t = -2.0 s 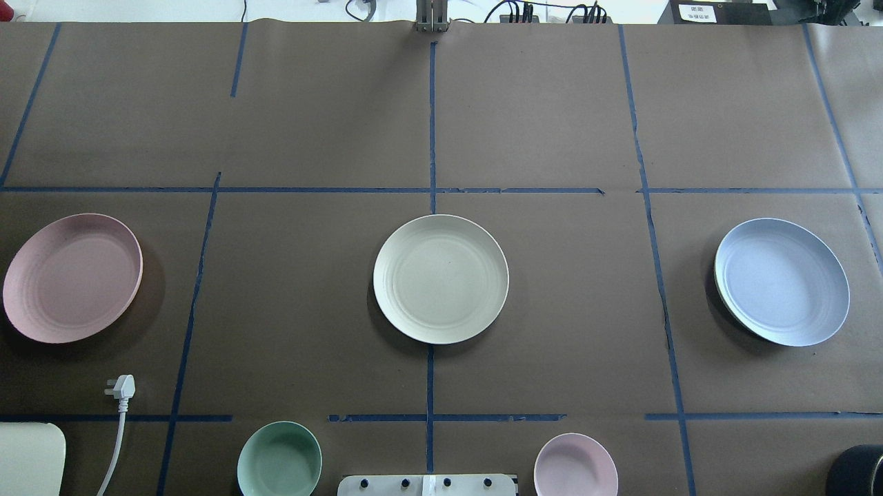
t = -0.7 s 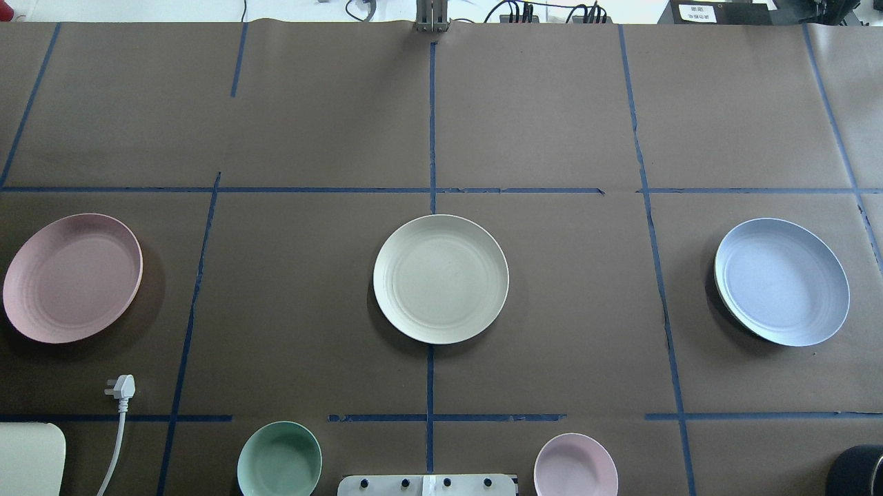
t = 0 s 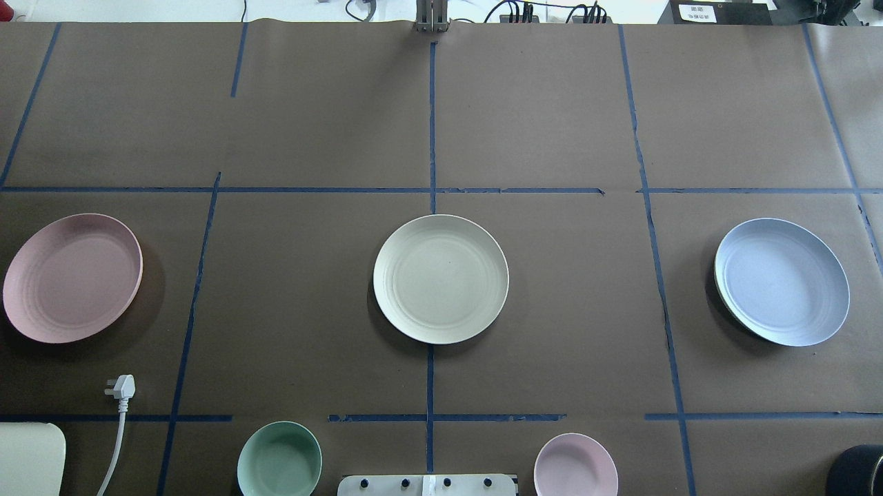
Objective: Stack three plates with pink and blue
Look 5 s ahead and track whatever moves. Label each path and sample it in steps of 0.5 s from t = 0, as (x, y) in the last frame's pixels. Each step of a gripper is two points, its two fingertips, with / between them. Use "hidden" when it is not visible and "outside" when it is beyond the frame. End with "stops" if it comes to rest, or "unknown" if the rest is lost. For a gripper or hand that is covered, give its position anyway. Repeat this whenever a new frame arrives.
pink plate: (73, 278) (73, 278) (73, 278) (73, 278) (73, 278) (73, 278) (72, 278) (71, 276) (79, 253) (93, 204) (169, 159)
robot's left gripper: outside outside outside outside/(12, 251) outside/(25, 267) outside/(26, 275) outside/(24, 277) (9, 280)/(13, 280) outside/(1, 269) (25, 217)/(27, 216) (101, 177)/(103, 175)

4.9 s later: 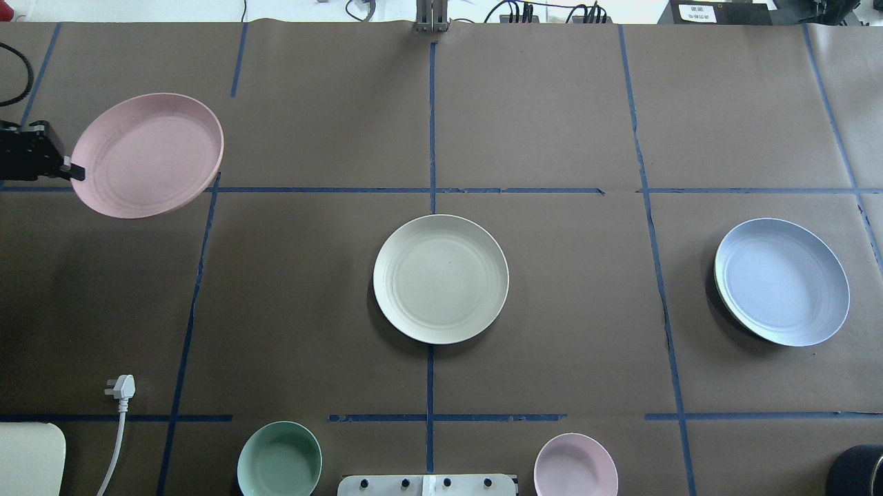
pink plate: (146, 156) (256, 169) (327, 199) (394, 232) (438, 257) (443, 272) stops
robot's left gripper: (81, 179)/(83, 178) (196, 193)/(198, 191) (310, 229)/(312, 228) (363, 265)/(366, 264) (376, 288)/(378, 287) (380, 300)/(382, 299) (361, 307)/(391, 290) (322, 303)/(374, 277) (281, 287)/(339, 261) (232, 286)/(292, 262) (214, 289)/(275, 265)
robot's right gripper: outside outside outside outside outside outside outside outside (875, 243)/outside (840, 263)/outside (831, 274)/(876, 279)

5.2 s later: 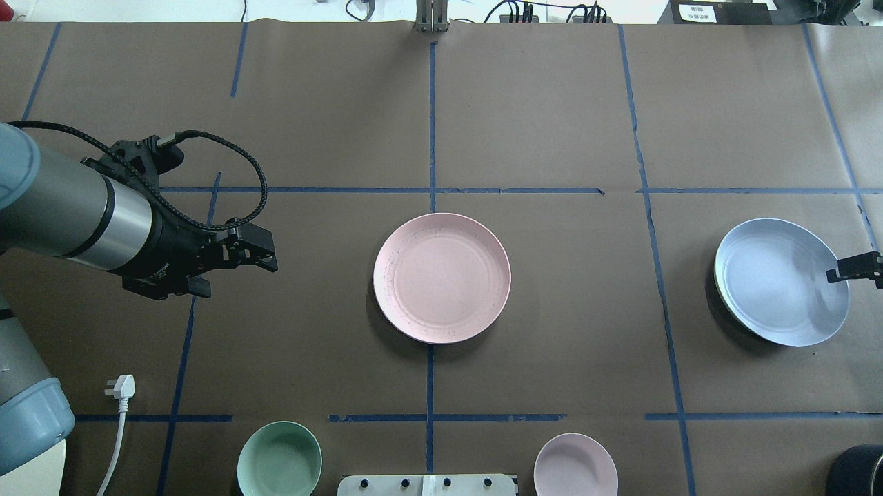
blue plate: (782, 281) (783, 281) (781, 281) (757, 273) (678, 234) (600, 194) (514, 192) (447, 247) (441, 262) (440, 268) (439, 274)
robot's left gripper: (211, 289)/(273, 265) (205, 290)/(266, 266) (201, 291)/(263, 267) (180, 291)/(242, 266) (83, 265)/(149, 257) outside/(14, 218) outside outside outside stops
robot's right gripper: (829, 277)/(872, 281) (826, 282)/(857, 285) (828, 287)/(833, 287) (829, 270)/(832, 271) (782, 208)/(784, 209) (678, 175)/(680, 176) (578, 208)/(580, 209) (513, 255)/(515, 256) (505, 271)/(507, 271) (495, 269)/(517, 275) (530, 216)/(582, 229)

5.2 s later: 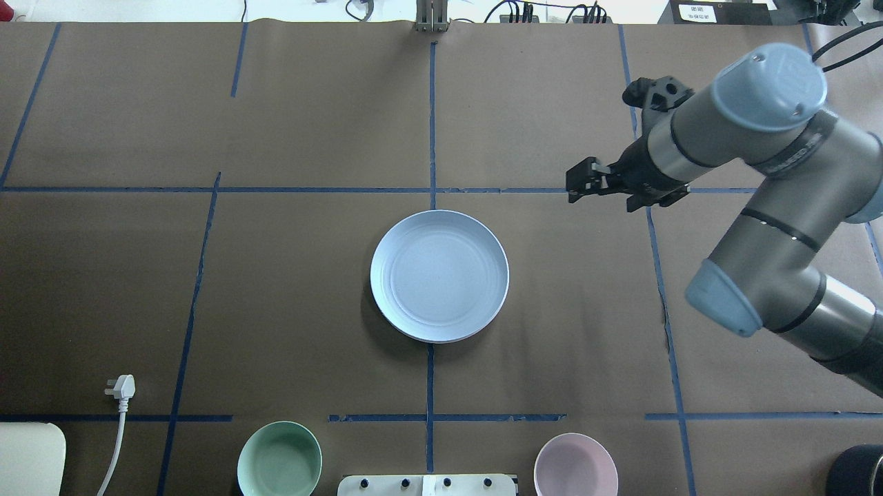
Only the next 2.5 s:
robot's right gripper: (576, 197)/(628, 205) (760, 176)/(813, 164) outside outside outside outside

